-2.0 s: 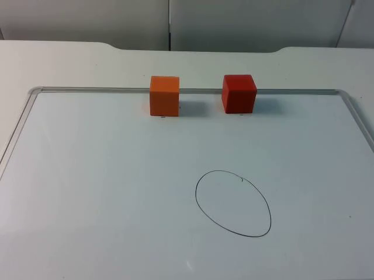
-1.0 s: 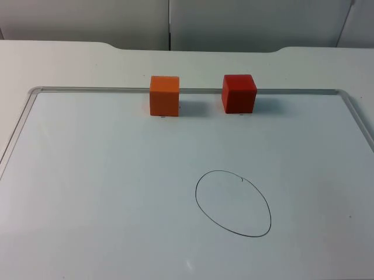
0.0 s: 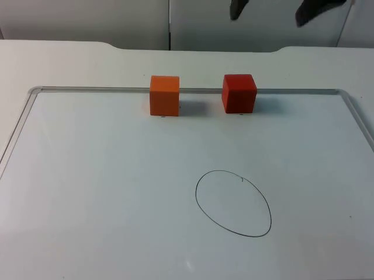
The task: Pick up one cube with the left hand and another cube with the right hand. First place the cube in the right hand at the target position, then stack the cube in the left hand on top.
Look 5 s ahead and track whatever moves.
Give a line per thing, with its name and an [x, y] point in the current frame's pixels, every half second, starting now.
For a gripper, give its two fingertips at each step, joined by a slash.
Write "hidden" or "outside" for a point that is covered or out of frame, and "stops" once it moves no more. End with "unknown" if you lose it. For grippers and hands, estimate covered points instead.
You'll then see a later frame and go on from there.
right gripper: [233, 20]/[299, 26] [221, 56]/[280, 61] [216, 68]/[272, 71] [218, 87]/[266, 89] [225, 90]/[260, 89] outside outside outside outside outside outside

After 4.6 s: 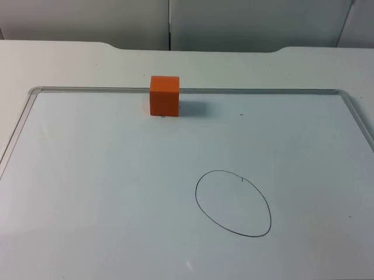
orange cube: [165, 96] [165, 96] [165, 96] [165, 96] [165, 96] [165, 96] [165, 96] [167, 97] [160, 3] hidden [0, 181]
left gripper: outside outside outside [127, 69]/[189, 57] [134, 79]/[194, 67] [136, 100]/[194, 93] [147, 100]/[185, 96] [152, 100]/[185, 96] outside outside outside

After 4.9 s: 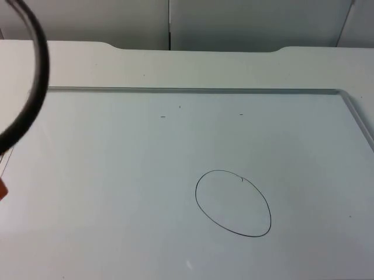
red cube: hidden hidden hidden [231, 192] [236, 191] [240, 191] stops
orange cube: [0, 181] hidden hidden hidden hidden hidden hidden [91, 80] [181, 112] [245, 144] [245, 152]
left gripper: outside outside outside outside outside outside outside [71, 57]/[119, 89] [164, 92]/[206, 123] [231, 127]/[266, 158] [231, 138]/[264, 169]
right gripper: outside outside outside [214, 195]/[247, 172] [219, 196]/[252, 172] [221, 196]/[255, 173] outside outside outside outside outside

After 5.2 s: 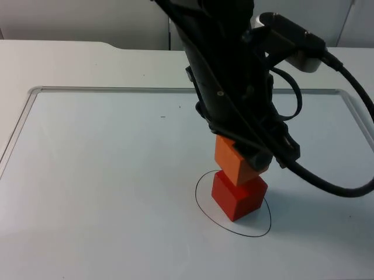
orange cube: [243, 153] [244, 160] [248, 163] [246, 168] [247, 167] stops
left gripper: [228, 139]/[261, 170] [230, 146]/[261, 176] [234, 149]/[265, 180] [231, 153]/[262, 185] [233, 153]/[263, 184] [233, 152]/[264, 183] [232, 152]/[264, 183] [226, 145]/[267, 180] [230, 120]/[280, 155] outside outside

